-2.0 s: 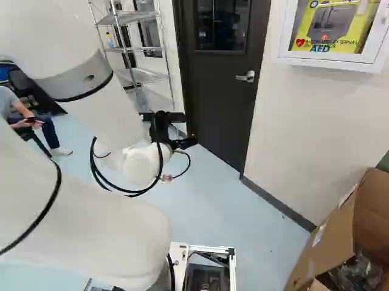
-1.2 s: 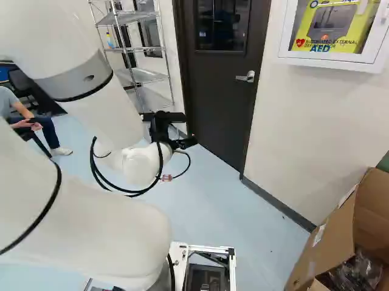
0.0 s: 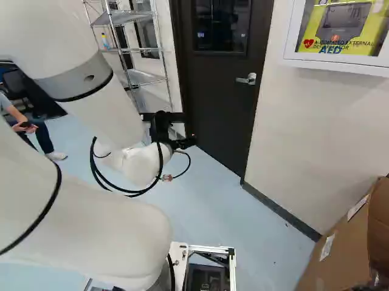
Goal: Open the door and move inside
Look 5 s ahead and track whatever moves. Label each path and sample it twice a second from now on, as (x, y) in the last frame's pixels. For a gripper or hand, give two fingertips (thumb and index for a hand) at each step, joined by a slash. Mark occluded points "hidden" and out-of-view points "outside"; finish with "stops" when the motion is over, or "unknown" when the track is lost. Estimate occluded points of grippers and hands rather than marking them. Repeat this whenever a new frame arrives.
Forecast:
dark door with window and silver handle: (220, 78) (223, 80) (227, 82) (210, 84) (194, 86) (177, 88) (160, 90) (162, 92) (165, 94) stops
black robot gripper: (185, 118)/(197, 140) (185, 118)/(197, 140) (185, 118)/(197, 140) (185, 118)/(197, 140) (185, 118)/(197, 140) (185, 118)/(197, 140) (185, 118)/(197, 140) (185, 118)/(197, 140) (185, 118)/(197, 140) (186, 113)/(198, 135) (186, 105)/(198, 126)
human hand on the right: (31, 124)/(37, 127) (22, 130)/(27, 133) outside outside outside outside outside outside outside outside outside

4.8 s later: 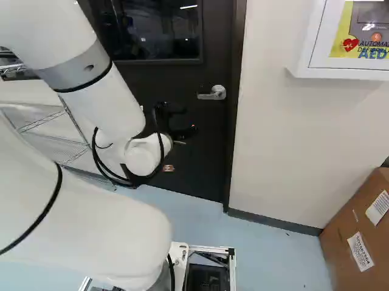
black robot gripper: (186, 109)/(198, 130) (187, 99)/(198, 120) (187, 89)/(198, 111) (186, 80)/(197, 102) (186, 71)/(198, 94) (188, 64)/(200, 88) (191, 60)/(203, 87) (192, 66)/(204, 91) (192, 73)/(203, 97) (192, 80)/(202, 104) (193, 86)/(202, 110)

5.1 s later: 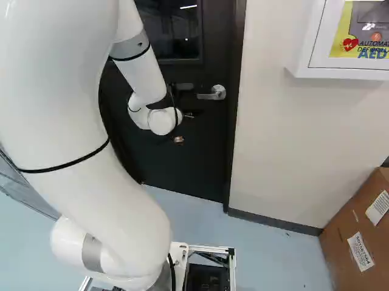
black robot gripper: (193, 87)/(202, 112) (191, 84)/(201, 109) (190, 79)/(201, 105) (190, 71)/(202, 98) (191, 63)/(203, 89) (194, 58)/(206, 85) (196, 63)/(208, 89) (197, 70)/(208, 96) (198, 78)/(208, 103) (201, 85)/(210, 110) (205, 89)/(213, 113)

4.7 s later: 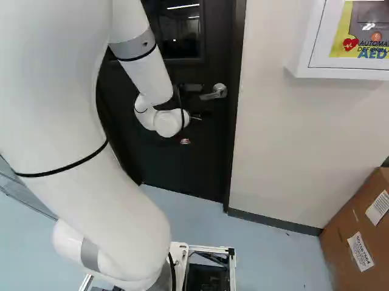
dark door with window and silver handle: (167, 92) (167, 92) (167, 92) (167, 91) (168, 89) (168, 88) (167, 87) stops
black robot gripper: (202, 88)/(211, 113) (207, 89)/(215, 113) (212, 90)/(219, 113) (218, 89)/(223, 111) (221, 88)/(225, 108) (216, 85)/(221, 104) (212, 83)/(216, 101) (207, 82)/(212, 99) (204, 82)/(208, 98) (202, 82)/(207, 99) (200, 82)/(206, 100)

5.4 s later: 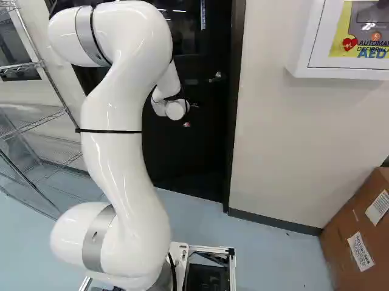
dark door with window and silver handle: (166, 84) (166, 84) (166, 84) (166, 84) (166, 84) (166, 84) (166, 84) (165, 84) (164, 84) (157, 85) (144, 86)
black robot gripper: (198, 82)/(205, 101) (197, 83)/(204, 104) (195, 85)/(203, 107) (191, 87)/(200, 110) (185, 90)/(195, 114) (180, 93)/(191, 118) (177, 98)/(188, 122) stops

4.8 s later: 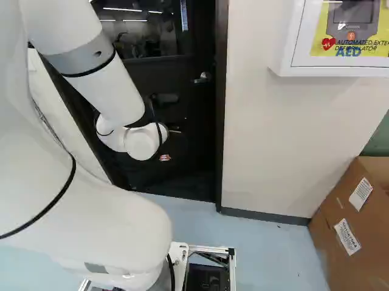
dark door with window and silver handle: (148, 85) (137, 87) (136, 89) (135, 90) (134, 92) (134, 95) (135, 96) (137, 98) (135, 96) (131, 93) (124, 91)
black robot gripper: (178, 98)/(190, 123) (178, 98)/(190, 123) (178, 98)/(190, 123) (178, 98)/(190, 123) (178, 98)/(190, 123) (178, 97)/(189, 123) (177, 96)/(189, 122) (177, 95)/(188, 121) (173, 93)/(184, 118) (167, 90)/(177, 114) (161, 88)/(171, 112)

